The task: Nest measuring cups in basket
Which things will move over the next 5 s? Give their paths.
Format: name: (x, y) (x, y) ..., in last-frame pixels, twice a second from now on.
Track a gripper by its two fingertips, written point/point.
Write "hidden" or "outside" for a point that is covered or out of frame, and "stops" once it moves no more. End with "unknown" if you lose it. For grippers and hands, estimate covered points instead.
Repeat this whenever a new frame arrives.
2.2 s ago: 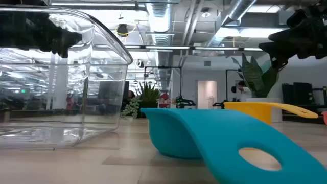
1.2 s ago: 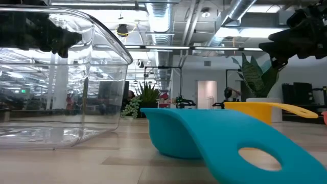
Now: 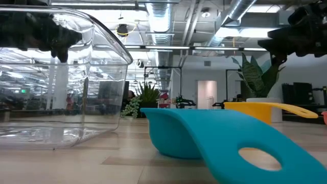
robot's left gripper: (84, 40)/(84, 40) (85, 41)/(85, 41) (84, 42)/(84, 42) outside (67, 16)/(67, 16) outside outside outside outside outside outside
robot's right gripper: (266, 33)/(257, 42) (257, 37)/(252, 46) (252, 41)/(250, 49) outside/(268, 4) (266, 27)/(259, 37) (265, 35)/(258, 45) (264, 44)/(258, 53) (262, 58)/(257, 66) stops

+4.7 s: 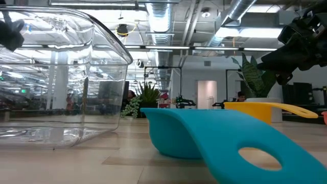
clear plastic basket: (58, 77) (58, 77) (58, 77) (58, 77) (70, 82) (70, 82) (71, 81) (70, 78) (69, 77) stops
red measuring cup: hidden hidden hidden (8, 108) (15, 108) stops
robot's left gripper: outside outside outside (11, 100)/(11, 100) (46, 83)/(46, 83) (95, 76)/(95, 76) (80, 86)/(80, 86) (88, 80)/(88, 80) (99, 73)/(99, 73) (98, 68)/(98, 68) (74, 83)/(74, 83)

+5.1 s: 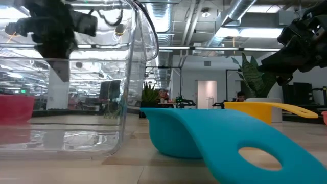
red measuring cup: (15, 108) (15, 108) (31, 107) (77, 109) (88, 110) (94, 110) (101, 110) (106, 110) stops
robot's left gripper: (67, 80)/(67, 80) (9, 86)/(9, 86) (31, 112)/(31, 112) (95, 101)/(95, 101) (84, 87)/(84, 87) (70, 99)/(70, 99) (75, 103)/(75, 103) (94, 90)/(94, 90) (72, 57)/(72, 57) (69, 16)/(69, 16) (69, 54)/(69, 54)
robot's right gripper: (262, 65)/(257, 72) (261, 74)/(258, 80) (260, 70)/(256, 76) (259, 69)/(256, 76) (260, 69)/(256, 76) (260, 69)/(256, 76) (260, 70)/(256, 76) (260, 70)/(256, 76) (259, 69)/(256, 76) (254, 8)/(249, 15) outside/(225, 4)

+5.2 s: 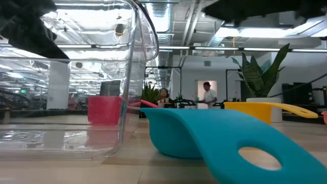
red measuring cup: (108, 110) (108, 110) (108, 110) (108, 110) (108, 110) (111, 110) (115, 109) (119, 110) (129, 109) (135, 109) (135, 109)
robot's left gripper: (71, 61)/(71, 61) (68, 57)/(68, 57) (66, 62)/(66, 62) stops
robot's right gripper: (201, 12)/(202, 16) (154, 43)/(155, 46) (124, 71)/(126, 72) (114, 85)/(116, 87) (113, 92)/(116, 94) (113, 92)/(116, 94) (120, 99)/(122, 101) (121, 101)/(124, 102) (134, 107)/(136, 107) (133, 86)/(135, 87) (145, 92)/(148, 91)

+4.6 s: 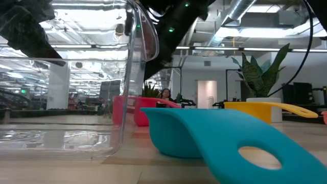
robot's right gripper: (135, 84)/(138, 83) (146, 93)/(149, 92) (146, 93)/(149, 92) (146, 99)/(149, 97) (145, 101)/(149, 99) (141, 100)/(144, 99) (123, 91)/(126, 90) (137, 88)/(139, 87) (222, 90)/(220, 86) (283, 78)/(280, 73) outside

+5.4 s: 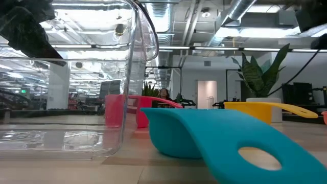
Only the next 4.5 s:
blue measuring cup: hidden hidden hidden hidden hidden hidden (314, 97) (255, 82) (196, 66) (159, 53)
robot's right gripper: outside outside outside/(322, 72) outside outside outside (313, 88)/(311, 88) (227, 44)/(227, 44) (170, 43)/(170, 43) (151, 39)/(151, 39)

